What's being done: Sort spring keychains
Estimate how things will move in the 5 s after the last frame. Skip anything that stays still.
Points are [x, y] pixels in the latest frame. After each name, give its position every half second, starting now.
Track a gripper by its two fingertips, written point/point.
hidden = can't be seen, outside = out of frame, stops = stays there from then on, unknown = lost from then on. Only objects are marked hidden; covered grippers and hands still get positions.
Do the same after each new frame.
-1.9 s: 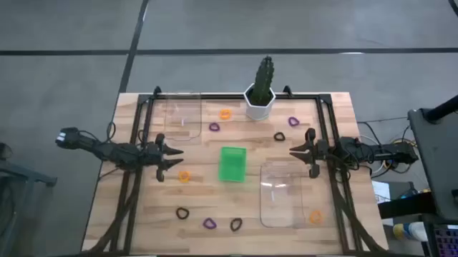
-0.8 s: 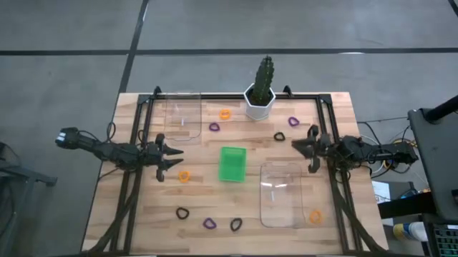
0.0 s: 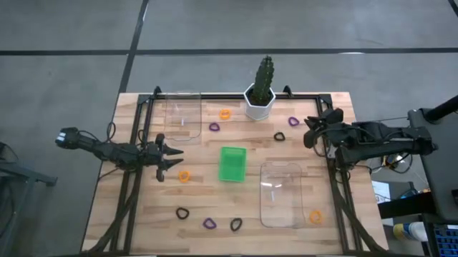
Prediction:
black spring keychain: [279, 136] [279, 136] [279, 136] hidden hidden hidden hidden hidden hidden [260, 143] [251, 140]
robot's left gripper: [184, 155]/[185, 161] [184, 154]/[185, 161] [184, 155]/[185, 161] [184, 155]/[185, 161] [184, 155]/[185, 161] [184, 155]/[184, 161] [184, 155]/[184, 161] [184, 155]/[185, 161] [184, 155]/[184, 160] [184, 151]/[183, 155] [183, 148]/[182, 152]
robot's right gripper: [304, 119]/[306, 117] [292, 122]/[300, 119] [280, 132]/[287, 128] [281, 138]/[287, 134] [279, 139]/[286, 135] [280, 138]/[284, 135] [283, 137]/[283, 137] [281, 134]/[281, 134] [269, 140]/[269, 140] [268, 149]/[268, 149] [238, 137]/[238, 137]

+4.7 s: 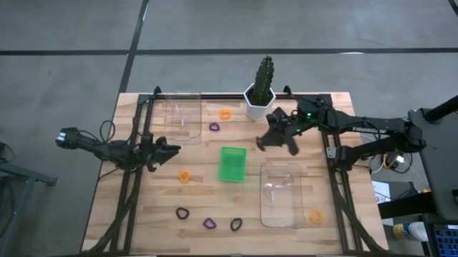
black spring keychain: [260, 143] [244, 137] [229, 131] [213, 124] [213, 127] [214, 129] [214, 130] [214, 131] [214, 132] [210, 126] [204, 116]
robot's left gripper: [183, 150]/[182, 154] [184, 147]/[183, 151] [192, 145]/[193, 149] [200, 133]/[203, 138] [209, 128]/[213, 133] [207, 124]/[212, 129] [210, 126]/[214, 131] [211, 124]/[216, 128] [215, 128]/[215, 129] [214, 123]/[214, 124] [191, 110]/[191, 110]
robot's right gripper: [256, 144]/[256, 144] [229, 129]/[229, 129] [218, 119]/[218, 119] [216, 119]/[216, 119] [217, 122]/[217, 122] [221, 124]/[221, 124] [220, 128]/[220, 128] [220, 129]/[220, 129] [220, 129]/[220, 129] [227, 135]/[228, 132] [256, 136]/[259, 130]

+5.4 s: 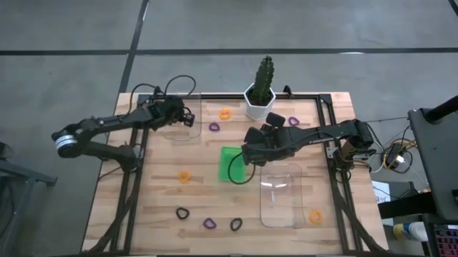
robot's left gripper: [182, 110]/[183, 110] [184, 118]/[185, 118] [184, 119]/[185, 119] [183, 118]/[185, 119] [183, 118]/[186, 119] [188, 116]/[190, 117] [192, 139]/[193, 142] [196, 168]/[196, 171] [184, 187]/[185, 189] [177, 194]/[178, 197] [177, 200]/[179, 203]
robot's right gripper: [259, 135]/[261, 130] [259, 135]/[261, 130] [259, 135]/[261, 130] [259, 135]/[261, 130] [259, 135]/[261, 130] [260, 133]/[262, 129] [275, 125]/[277, 122] [275, 139]/[276, 135] [275, 148]/[276, 145] stops

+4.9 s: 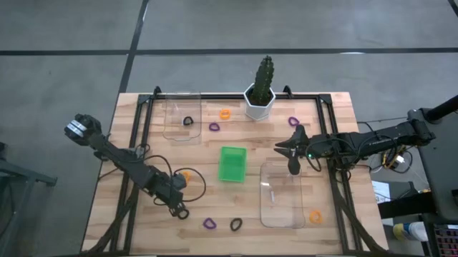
robot's left gripper: [177, 199]/[179, 201] [180, 204]/[182, 206] [179, 204]/[180, 207] [178, 204]/[179, 207] [181, 206]/[183, 209] [180, 208]/[181, 210] [179, 208]/[181, 211] [178, 207]/[179, 210] [180, 208]/[181, 211] [178, 209]/[179, 211] [178, 208]/[179, 208]

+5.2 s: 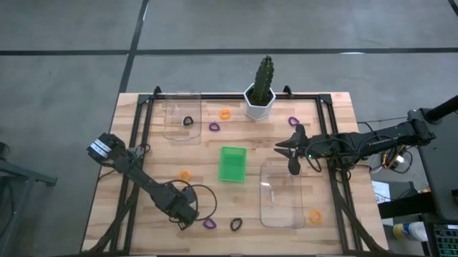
black spring keychain: hidden hidden [203, 169] [200, 141] [198, 124] hidden hidden hidden hidden hidden hidden
robot's left gripper: [179, 207]/[179, 207] [190, 187]/[190, 187] [203, 175]/[203, 175] [205, 159]/[205, 159] [191, 108]/[191, 108] [177, 100]/[177, 100] [182, 114]/[182, 114] [181, 119]/[181, 119] stops

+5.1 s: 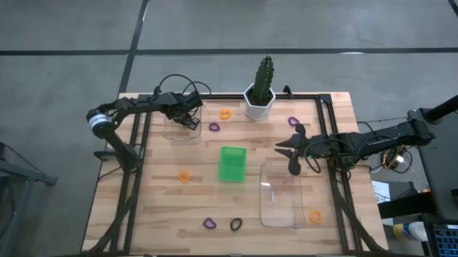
robot's left gripper: [179, 116]/[182, 118] [179, 113]/[183, 116] [194, 151]/[197, 155] [197, 169]/[200, 175] [206, 185]/[208, 191] [225, 208]/[227, 214] [234, 210]/[237, 215] [236, 216]/[239, 220] [235, 217]/[238, 221] [233, 219]/[237, 223] [226, 214]/[230, 218]

